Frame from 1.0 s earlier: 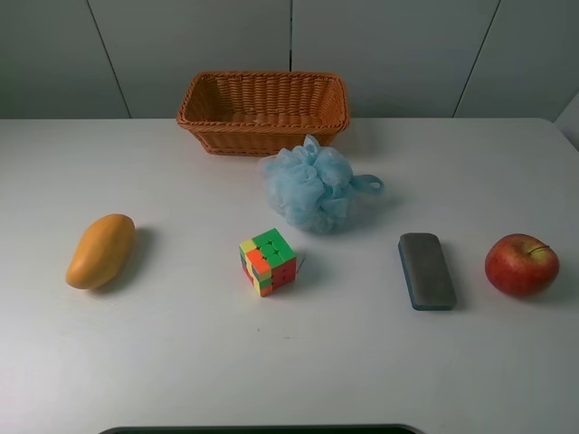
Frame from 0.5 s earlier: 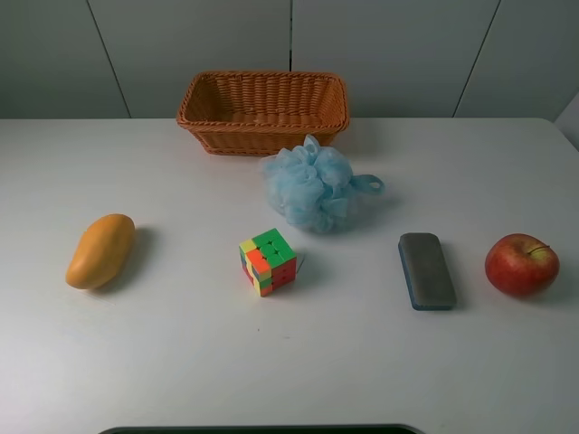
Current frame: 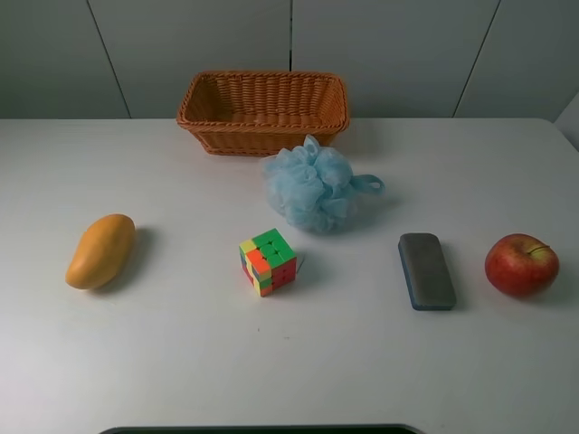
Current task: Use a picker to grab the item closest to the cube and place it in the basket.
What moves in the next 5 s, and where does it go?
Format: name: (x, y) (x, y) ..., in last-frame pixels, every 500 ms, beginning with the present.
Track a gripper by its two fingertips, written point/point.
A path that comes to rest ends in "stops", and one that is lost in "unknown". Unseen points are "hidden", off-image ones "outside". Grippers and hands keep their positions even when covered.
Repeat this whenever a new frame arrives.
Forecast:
light blue mesh bath sponge: (312, 185) (312, 185) (312, 185) (313, 186) (315, 189) (317, 191) (319, 181) (323, 126) (293, 14) (249, 30) (256, 84)
black robot gripper: outside outside outside (268, 96)/(315, 109) (283, 135)/(318, 145) (299, 174)/(321, 180) (308, 180)/(323, 184) (311, 118)/(325, 122) (315, 4)/(329, 8) outside (249, 77)/(269, 81)

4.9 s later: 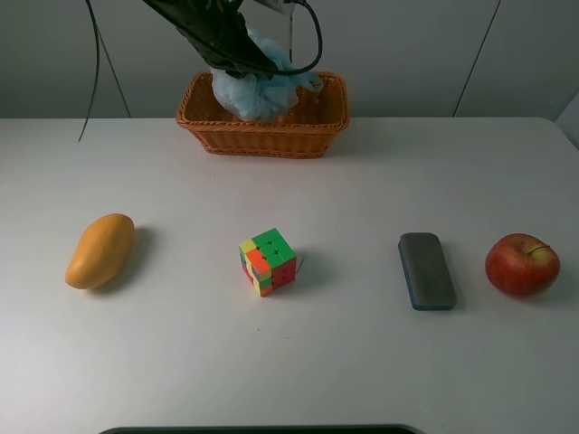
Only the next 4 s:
light blue mesh bath sponge: (257, 80) (253, 96) (252, 102) stops
black robot gripper: (256, 78)/(271, 80) (228, 73)/(266, 84) (221, 55)/(261, 70) outside outside outside outside outside outside

